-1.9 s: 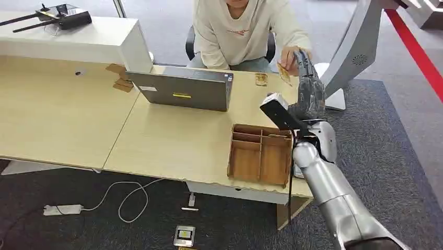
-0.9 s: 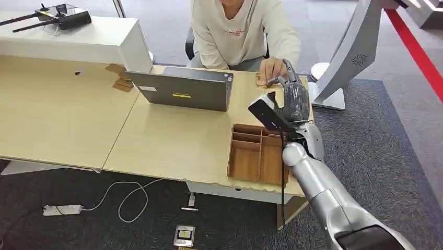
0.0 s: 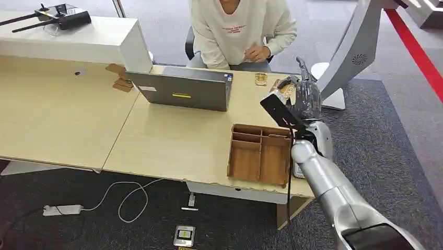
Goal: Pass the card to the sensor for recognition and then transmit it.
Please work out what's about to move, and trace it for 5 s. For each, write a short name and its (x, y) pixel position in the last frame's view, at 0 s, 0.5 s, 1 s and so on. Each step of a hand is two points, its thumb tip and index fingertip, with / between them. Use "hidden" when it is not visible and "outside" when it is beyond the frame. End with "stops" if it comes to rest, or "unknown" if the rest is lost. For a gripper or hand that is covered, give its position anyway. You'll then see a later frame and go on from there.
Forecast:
yellow patterned card: (282, 90) (320, 95) (331, 128) (329, 139) (326, 150) (328, 149) (330, 149) (337, 127) (334, 93) (305, 89) (286, 93)
right robot hand: (276, 94)/(278, 86) (311, 97)/(314, 90) (320, 129)/(323, 124) (319, 141)/(322, 135) (317, 152)/(320, 146) (319, 151)/(322, 145) (321, 150)/(324, 145) (326, 128)/(329, 122) (323, 94)/(326, 88) (296, 93)/(297, 85) (281, 100)/(280, 90)
human hand on the right: (248, 50)/(244, 58) (241, 55)/(240, 62) (238, 56)/(236, 63) (237, 59)/(235, 67) (236, 59)/(235, 67) (236, 59)/(235, 67) (236, 59)/(235, 67) (248, 48)/(246, 56) (281, 49)/(283, 57) (290, 80)/(298, 83) (276, 92)/(285, 90)

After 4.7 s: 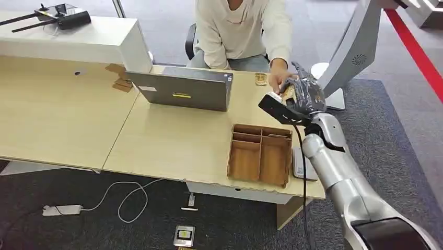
yellow patterned card: (288, 93) (284, 93) (265, 68) (265, 74) (264, 79) stops
right robot hand: (280, 97)/(280, 89) (282, 102)/(280, 90) (296, 96)/(307, 56) (302, 102)/(320, 64) (309, 108)/(332, 73) (298, 137)/(315, 100) (296, 138)/(313, 102) (279, 144)/(290, 105) (262, 144)/(271, 110) (252, 144)/(258, 114) (256, 143)/(266, 116)
human hand on the right: (277, 91)/(286, 89) (276, 93)/(284, 90) (268, 62)/(272, 66) (257, 65)/(261, 69) (246, 68)/(249, 73) stops

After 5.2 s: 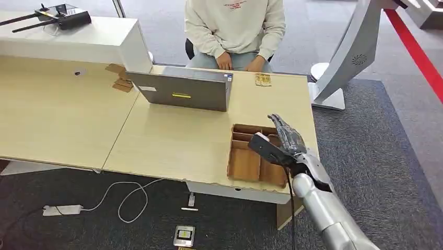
thin pale card: (277, 136) hidden hidden hidden hidden hidden hidden hidden (290, 130) hidden hidden
right robot hand: (258, 143)/(269, 116) (264, 140)/(276, 112) (270, 137)/(283, 108) (273, 135)/(286, 107) (273, 135)/(280, 114) (273, 134)/(274, 120) (276, 134)/(275, 123) (281, 133)/(280, 124) (284, 133)/(284, 125) (307, 103)/(309, 94) (327, 48)/(329, 38)
human hand on the right: (246, 68)/(250, 73) (246, 68)/(250, 73) (246, 68)/(250, 73) (246, 68)/(250, 73) (246, 68)/(250, 73) (246, 68)/(250, 73) (246, 68)/(250, 73) (246, 68)/(250, 73) (246, 68)/(250, 73) (246, 68)/(250, 73) (292, 57)/(311, 45)

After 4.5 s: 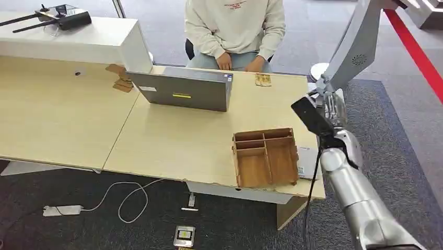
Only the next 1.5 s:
right robot hand: (307, 103)/(309, 94) (327, 48)/(329, 38) (299, 57)/(301, 48) (288, 71)/(292, 60)
human hand on the right: (246, 68)/(250, 73) (292, 57)/(311, 45) (284, 64)/(296, 62) (279, 72)/(287, 75)
human hand on the left: (231, 65)/(228, 70) (232, 65)/(228, 70) (232, 67)/(228, 72) (217, 67)/(210, 75)

